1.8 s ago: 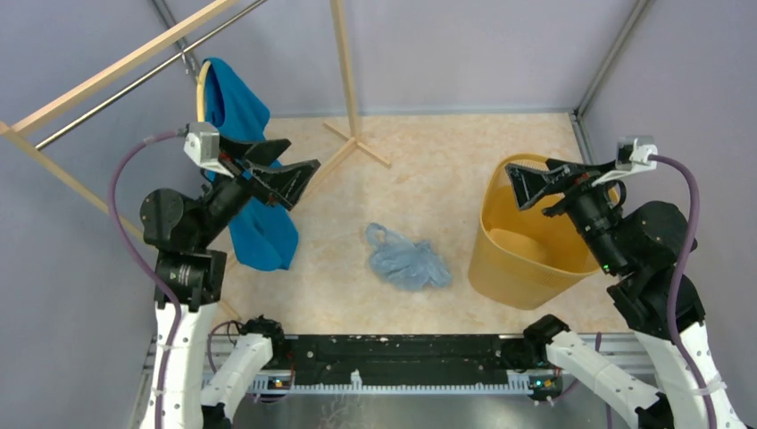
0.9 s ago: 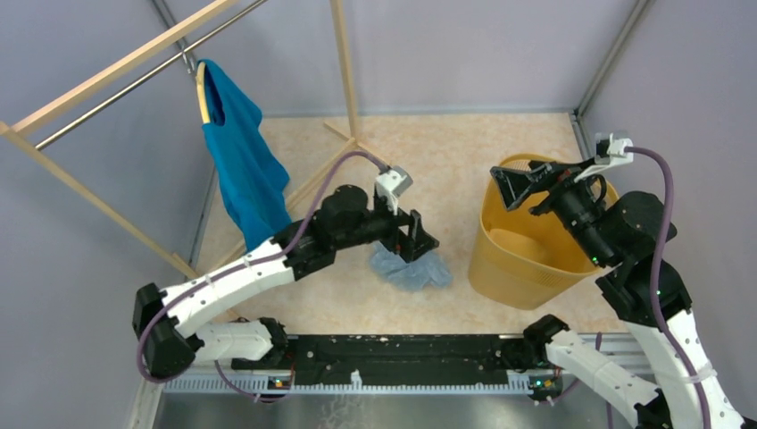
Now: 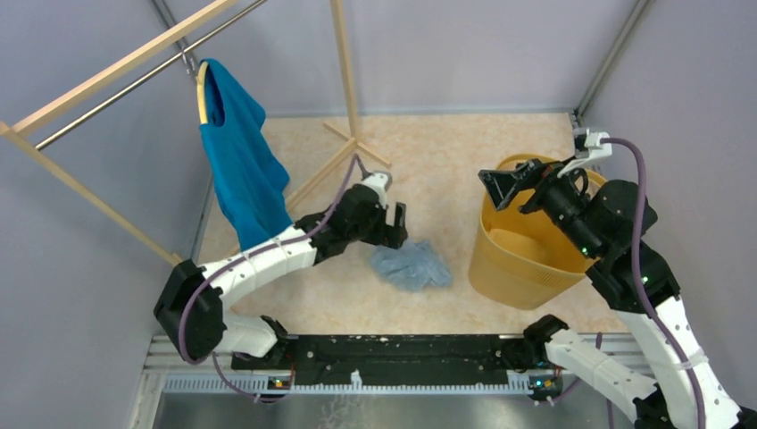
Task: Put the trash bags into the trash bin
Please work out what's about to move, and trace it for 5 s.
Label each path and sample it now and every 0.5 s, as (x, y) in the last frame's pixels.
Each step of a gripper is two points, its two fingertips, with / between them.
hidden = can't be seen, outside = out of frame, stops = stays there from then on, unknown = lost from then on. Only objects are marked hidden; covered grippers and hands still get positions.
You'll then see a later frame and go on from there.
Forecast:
light blue plastic trash bag: (407, 261) (409, 264) (412, 264) (417, 261) (418, 261) (418, 261) (418, 261) (406, 247) (378, 210) (377, 210) (382, 203)
robot's left gripper: (375, 227)/(406, 235) (369, 229)/(400, 232) (387, 236)/(391, 236) (390, 212)/(390, 212) (375, 197)/(404, 205) (393, 217)/(422, 221) (389, 232)/(413, 235) (405, 210)/(405, 210) (388, 161)/(388, 161) (386, 159)/(386, 159) (390, 152)/(390, 152)
robot's right gripper: (481, 170)/(515, 164) (476, 178)/(510, 171) (463, 187)/(496, 177) (433, 186)/(463, 175) (406, 189)/(439, 176) (449, 159)/(491, 153) (464, 165)/(506, 157) (446, 178)/(483, 162) (404, 178)/(432, 156) (378, 185)/(392, 170) (369, 184)/(371, 182)

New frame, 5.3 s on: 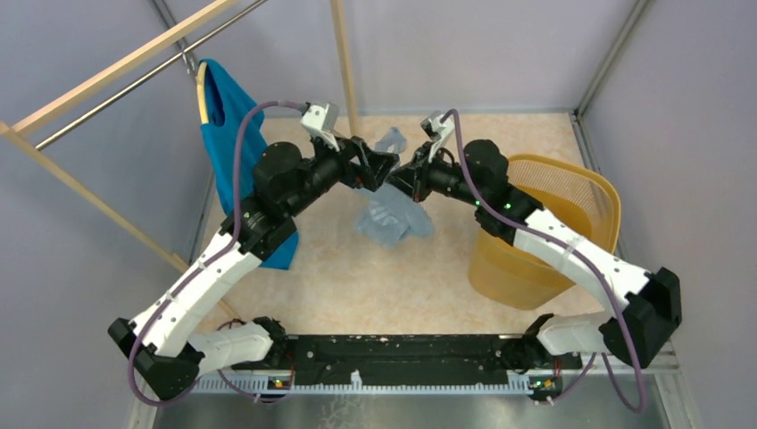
light blue plastic trash bag: (389, 199) (420, 176) (443, 152) (454, 139) (420, 174) (410, 166) (379, 160) (373, 141) (344, 98) (326, 82) (328, 87)
robot's left gripper: (367, 143)/(398, 155) (348, 170)/(379, 178) (386, 200)/(411, 209) (382, 176)/(409, 186) (400, 176)/(425, 186) (396, 177)/(397, 177) (371, 169)/(371, 169) (367, 161)/(367, 161) (336, 129)/(336, 129) (321, 114)/(321, 114) (328, 125)/(328, 125)
robot's right gripper: (385, 177)/(385, 177) (429, 140)/(429, 140) (448, 118)/(448, 118) (437, 101)/(437, 101) (416, 127)/(416, 127) (403, 130)/(417, 134) (400, 176)/(429, 158) (390, 212)/(413, 179) (401, 148)/(424, 144) (405, 100)/(413, 120) (377, 108)/(390, 121)

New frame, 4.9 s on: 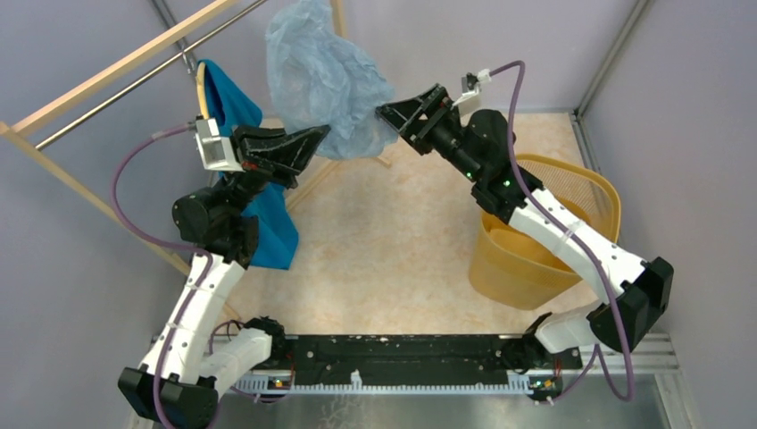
light blue plastic trash bag: (326, 87) (335, 91) (339, 96) (336, 104) (339, 105) (368, 129) (397, 153) (426, 174) (428, 162) (428, 151) (428, 140)
robot's left gripper: (326, 124)/(326, 124) (331, 128)/(331, 128) (335, 131)/(335, 131) (333, 138)/(333, 138) (335, 138)/(335, 138) (324, 133)/(343, 151) (293, 162)/(324, 164) (317, 180)/(345, 181) (343, 189)/(364, 191) (354, 182)/(372, 185) (378, 187)/(387, 188)
robot's right gripper: (378, 108)/(391, 122) (383, 104)/(392, 112) (387, 112)/(387, 112) (388, 118)/(399, 123) (372, 131)/(378, 135) (397, 121)/(397, 121) (415, 127)/(415, 127) (425, 130)/(425, 130) (432, 120)/(432, 120) (447, 77)/(447, 77) (450, 67)/(450, 67)

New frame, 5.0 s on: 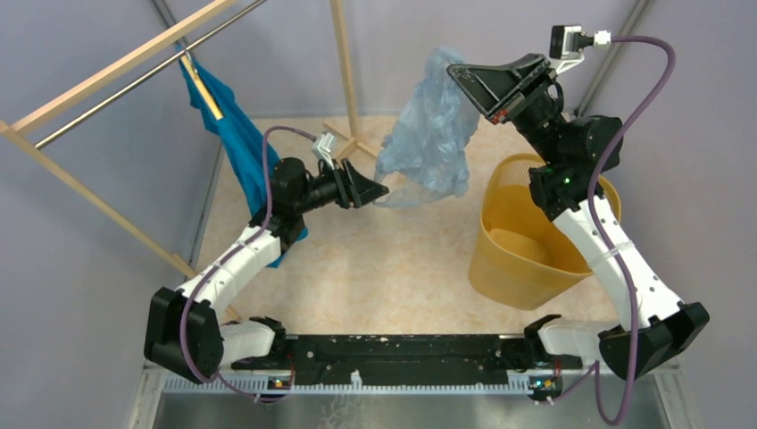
light blue plastic trash bag: (428, 140) (413, 123) (396, 103) (390, 101) (389, 115) (387, 119) (382, 111) (384, 95) (376, 135) (396, 142) (384, 124)
blue shirt on hanger: (247, 161) (256, 163) (267, 165) (267, 159) (266, 154) (266, 153) (267, 157) (268, 160) (266, 154) stops
robot's left gripper: (377, 187)/(387, 188) (350, 178)/(351, 178) (352, 105)/(352, 105) (357, 167)/(357, 167) (312, 95)/(312, 95) (337, 69)/(337, 69) (343, 176)/(343, 176) (278, 105)/(278, 105) (338, 174)/(338, 174) (294, 131)/(294, 131) (323, 105)/(323, 105)
robot's right gripper: (450, 67)/(450, 67) (437, 119)/(437, 119) (421, 94)/(421, 94) (416, 165)/(416, 165) (488, 88)/(488, 88) (423, 70)/(423, 70) (416, 171)/(416, 171) (536, 93)/(536, 93) (414, 180)/(414, 180) (500, 120)/(500, 120) (419, 111)/(419, 111)

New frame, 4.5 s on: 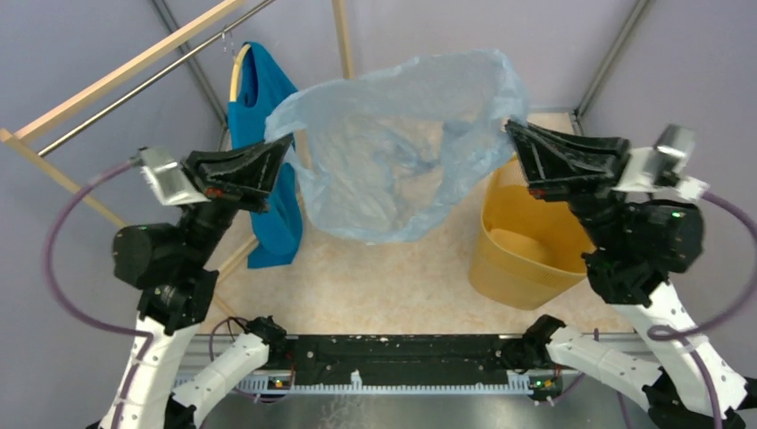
light blue plastic trash bag: (396, 142) (384, 124) (372, 106) (374, 110) (382, 141) (373, 137) (362, 123) (353, 105) (370, 116) (377, 126) (355, 120)
robot's left gripper: (293, 131)/(293, 131) (324, 108)/(324, 108) (305, 142)/(305, 142) (291, 73)/(291, 73) (331, 162)/(331, 162) (222, 129)/(222, 129) (327, 113)/(327, 113) (301, 143)/(301, 143) (291, 76)/(291, 76) (333, 160)/(333, 160) (237, 119)/(237, 119)
robot's right gripper: (502, 120)/(502, 120) (419, 115)/(419, 115) (433, 139)/(433, 139) (450, 64)/(450, 64) (414, 165)/(414, 165) (548, 119)/(548, 119) (416, 137)/(416, 137) (437, 139)/(437, 139) (460, 96)/(460, 96) (418, 152)/(418, 152) (486, 128)/(486, 128)

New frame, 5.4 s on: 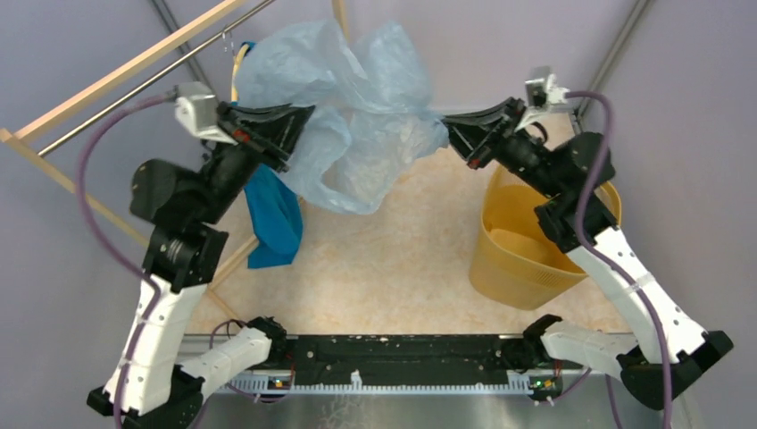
light blue plastic trash bag: (342, 114) (364, 172) (349, 206) (376, 194) (380, 191) (420, 169) (528, 150) (604, 165) (574, 181) (544, 197) (508, 205)
yellow trash bin: (541, 233) (541, 233) (541, 233) (541, 233) (541, 233) (541, 233) (541, 233) (537, 234) (525, 235) (514, 236) (497, 236)
robot's left gripper: (310, 101)/(310, 101) (320, 104)/(320, 104) (361, 114)/(361, 114) (364, 120)/(364, 120) (371, 120)/(371, 120) (348, 113)/(370, 135) (348, 115)/(372, 137) (453, 161)/(475, 178) (483, 177)/(509, 191) (486, 187)/(489, 189) (434, 189)/(436, 190)
robot's right gripper: (433, 120)/(433, 120) (436, 117)/(436, 117) (384, 142)/(384, 141) (376, 149)/(380, 140) (352, 167)/(363, 152) (408, 126)/(408, 126) (637, 96)/(637, 96) (685, 139)/(685, 139) (754, 167)/(754, 167) (663, 161)/(663, 161) (533, 137)/(533, 137)

